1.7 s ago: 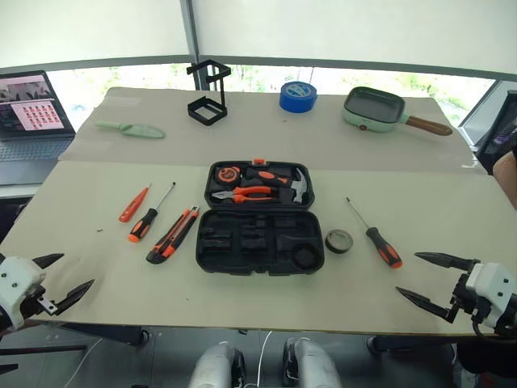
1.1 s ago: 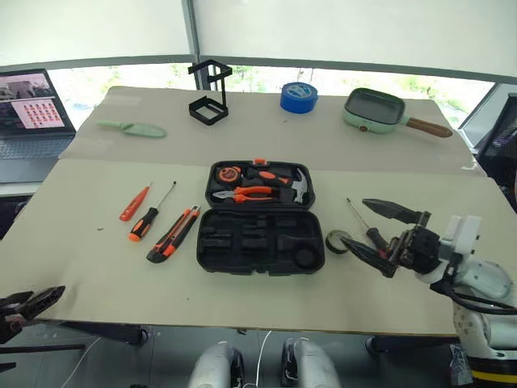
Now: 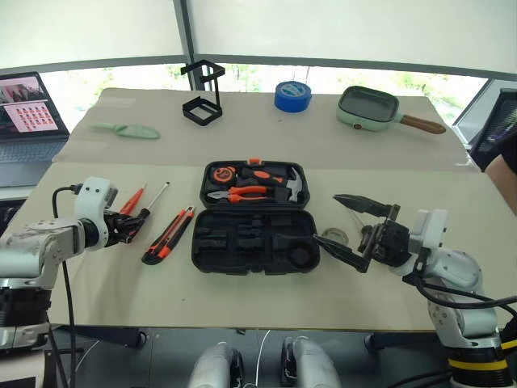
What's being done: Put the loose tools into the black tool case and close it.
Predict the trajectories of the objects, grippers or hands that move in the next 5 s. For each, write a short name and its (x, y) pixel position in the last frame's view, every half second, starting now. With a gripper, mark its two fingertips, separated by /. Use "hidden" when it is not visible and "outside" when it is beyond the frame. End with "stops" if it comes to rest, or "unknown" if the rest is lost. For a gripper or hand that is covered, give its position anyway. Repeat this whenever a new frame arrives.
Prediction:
black tool case: (255, 219) (256, 219) (257, 218) (258, 218) (258, 218) (259, 218) (261, 216) (266, 214) (272, 215) stops
black and orange screwdriver: (142, 217) (142, 216) (141, 215) (195, 212) (246, 211) (250, 217) (250, 216) (253, 214) (259, 215) (265, 216) (267, 216)
black and orange screwdriver: (372, 237) (373, 237) (374, 238) (375, 237) (376, 237) (376, 237) (378, 237) (381, 239) (387, 241) (391, 243) (391, 243)
orange voltage tester pen: (130, 205) (132, 205) (133, 204) hidden hidden (133, 203) (134, 202) (138, 201) (147, 200) stops
orange and black utility knife: (168, 236) (169, 236) (170, 235) (171, 235) (170, 235) (171, 235) (174, 234) (179, 233) (184, 233) (188, 233) hidden
black electrical tape roll: (334, 239) (335, 240) (336, 240) (337, 240) (337, 240) (338, 240) (340, 240) (343, 241) (349, 244) (353, 245) (353, 245)
left gripper: (131, 216)/(145, 219) (137, 217)/(149, 220) (142, 217)/(152, 221) (188, 210)/(192, 216) (236, 206)/(236, 214) (243, 214)/(241, 222) (248, 212)/(247, 219) (256, 210)/(256, 215) (263, 213)/(263, 218) (270, 211)/(270, 216) (276, 210)/(276, 215)
right gripper: (333, 196)/(313, 235) (332, 197)/(312, 236) (331, 198)/(312, 237) (338, 195)/(319, 235) (347, 195)/(328, 236) (349, 204)/(331, 243) (348, 208)/(331, 247) (345, 214)/(330, 252) (347, 216)/(330, 251) stops

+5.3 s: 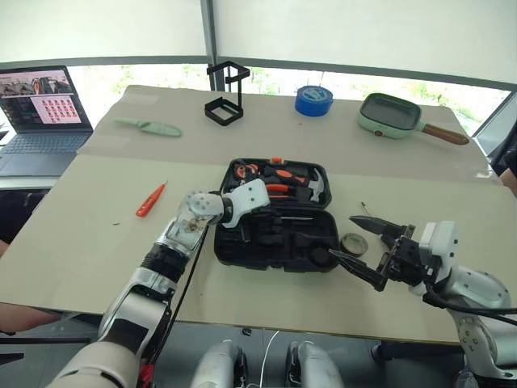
black tool case: (276, 217) (273, 217) (270, 217) (267, 218) (268, 218) (259, 218) (264, 217) (261, 217) (260, 217) (257, 217) (254, 217)
black and orange screwdriver: (267, 217) (263, 217) (259, 217) (256, 218) (257, 219) (248, 218) (252, 218) (250, 218) (249, 218) (247, 219) (245, 219)
black and orange screwdriver: (392, 243) (389, 242) (386, 240) (382, 239) (379, 234) (336, 193) (290, 214) (281, 223) (280, 225) (278, 226) (274, 226)
orange voltage tester pen: (150, 200) (147, 202) (144, 204) (140, 206) (141, 205) (130, 210) (132, 207) (130, 208) (129, 208) (128, 209) (126, 210)
orange and black utility knife: hidden hidden (182, 236) (179, 237) (180, 237) (170, 240) (174, 239) (171, 238) (170, 238) stops
black electrical tape roll: (354, 246) (350, 244) (347, 243) (343, 242) (346, 244) (336, 240) (342, 243) (339, 241) (336, 240) (334, 238) (330, 238)
left gripper: (279, 213)/(279, 217) (243, 207)/(251, 231) (208, 219)/(216, 254) (202, 232)/(209, 273) (216, 233)/(224, 276) (215, 221)/(227, 260) (194, 227)/(208, 264) (189, 230)/(206, 266) (190, 228)/(208, 263) (187, 230)/(205, 265) (181, 235)/(198, 269)
right gripper: (349, 217)/(328, 250) (402, 234)/(374, 262) (452, 267)/(416, 283) (431, 250)/(401, 267) (393, 236)/(372, 249) (354, 197)/(344, 212) (301, 211)/(299, 221) (290, 213)/(291, 227) (289, 205)/(291, 227) (281, 204)/(278, 219) (265, 217)/(263, 223)

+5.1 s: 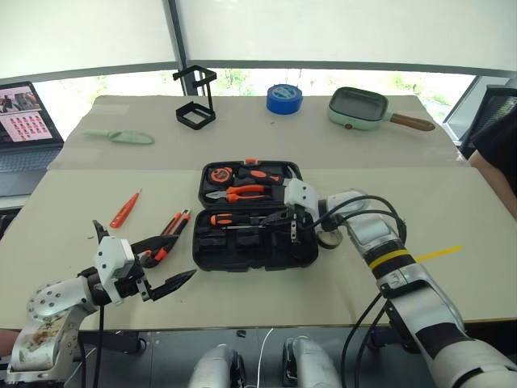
black tool case: (254, 217) (257, 217) (261, 217) (262, 217) (258, 217) (262, 216) (264, 216) stops
black and orange screwdriver: (244, 219) (247, 218) (250, 217) (251, 218) (248, 217) (251, 217) (253, 217) stops
black and orange screwdriver: (273, 226) (276, 226) (279, 226) (279, 227) (276, 226) (279, 226) (282, 226) stops
orange voltage tester pen: (125, 210) (128, 208) (132, 206) (132, 206) (129, 205) (136, 202) (206, 208) (241, 236) (240, 232) stops
orange and black utility knife: (166, 239) (168, 238) (171, 237) (170, 238) (168, 237) (171, 235) (173, 234) stops
black electrical tape roll: (329, 238) (332, 238) (336, 239) (336, 240) (334, 239) (337, 240) (340, 241) stops
left gripper: (179, 236)/(197, 270) (111, 258)/(140, 278) (27, 285)/(69, 288) (74, 213)/(107, 213) (121, 200)/(148, 204) (136, 200)/(143, 203) (204, 201)/(208, 211) (237, 228)/(236, 240) (238, 225)/(237, 237) (239, 221)/(238, 238) (242, 219)/(242, 233)
right gripper: (262, 219)/(260, 224) (298, 217)/(289, 234) (343, 215)/(326, 247) (324, 185)/(305, 228) (317, 187)/(299, 230) (318, 190)/(301, 232) (351, 200)/(336, 243) (358, 208)/(342, 247) (357, 207)/(341, 246) stops

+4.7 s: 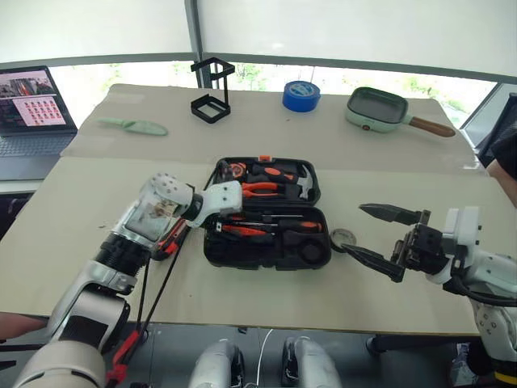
left gripper: (241, 217)/(240, 238) (243, 220)/(243, 230) (244, 225)/(244, 229) (213, 200)/(220, 215) (117, 233)/(140, 253) (132, 246)/(148, 259) (216, 226)/(217, 232) (235, 229)/(235, 233) (237, 230)/(236, 234) (173, 236)/(185, 247) (66, 258)/(99, 274)
right gripper: (358, 206)/(341, 245) (354, 206)/(337, 243) (352, 210)/(335, 246) (353, 208)/(337, 245) (349, 221)/(337, 260) (342, 225)/(332, 267) (337, 217)/(326, 259) (337, 219)/(324, 261) (338, 221)/(325, 263) (339, 223)/(327, 264) (340, 225)/(329, 268)

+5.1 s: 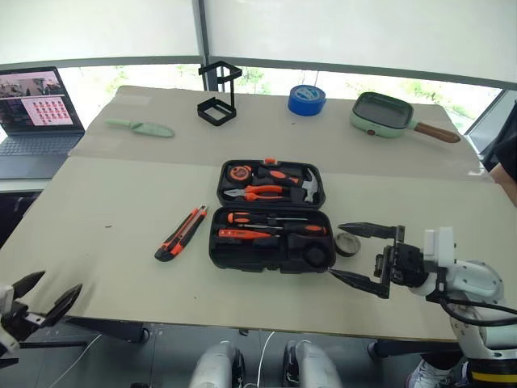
orange and black utility knife: (182, 234) (181, 234) (176, 232) (196, 214) (245, 240) (258, 251) (264, 253) stops
left gripper: (45, 271)/(82, 284) (142, 225)/(168, 240) (166, 225)/(186, 235) (193, 209)/(201, 227) (241, 231)/(240, 250) (253, 242)/(251, 261) (260, 237)/(258, 263) (279, 238)/(278, 247) (274, 251)/(273, 256) stops
right gripper: (338, 226)/(328, 270) (321, 208)/(310, 255) (320, 194)/(309, 243) (333, 208)/(325, 254) (344, 226)/(335, 270) (345, 231)/(335, 274) (344, 230)/(334, 272) stops

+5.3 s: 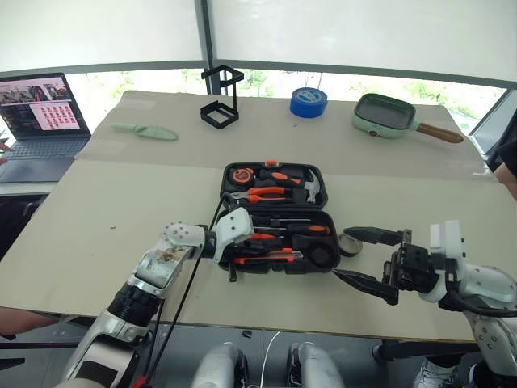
black tool case: (275, 219) (274, 220) (271, 220) (270, 219) (272, 219) (271, 219) (272, 219) (272, 218) (272, 218) (267, 219) (263, 221)
black and orange screwdriver: (264, 220) (263, 221) (260, 220) (259, 220) (260, 220) (259, 220) (260, 219) (261, 220) (260, 219) (256, 221) (251, 223)
black and orange screwdriver: (293, 230) (293, 230) (289, 230) (288, 229) (289, 229) (288, 229) (290, 229) (291, 229) (290, 229) (285, 230) (281, 231)
orange voltage tester pen: (250, 236) (249, 237) (246, 237) (244, 237) (246, 237) (245, 237) (246, 237) (246, 237) (246, 236) (242, 238) (238, 241)
orange and black utility knife: (263, 256) (262, 257) (259, 257) (258, 257) (259, 258) (258, 257) (259, 257) (260, 257) (260, 257) (255, 259) (251, 261)
black electrical tape roll: (350, 244) (349, 245) (346, 244) (344, 242) (346, 243) (350, 243) (330, 245) (320, 251) (319, 254) (315, 255) (311, 256)
left gripper: (271, 247)/(270, 251) (254, 237)/(255, 254) (212, 226)/(217, 262) (203, 231)/(210, 271) (229, 233)/(234, 276) (230, 234)/(235, 279) (228, 239)/(231, 282) (222, 238)/(227, 279) (187, 222)/(199, 244) (187, 213)/(197, 221) (209, 214)/(212, 219)
right gripper: (343, 230)/(332, 270) (368, 241)/(352, 276) (401, 253)/(381, 284) (376, 244)/(362, 279) (346, 239)/(339, 263) (349, 245)/(346, 253) (328, 247)/(326, 254) (321, 249)/(319, 260) (340, 221)/(336, 232) (332, 207)/(329, 215) (313, 213)/(313, 218)

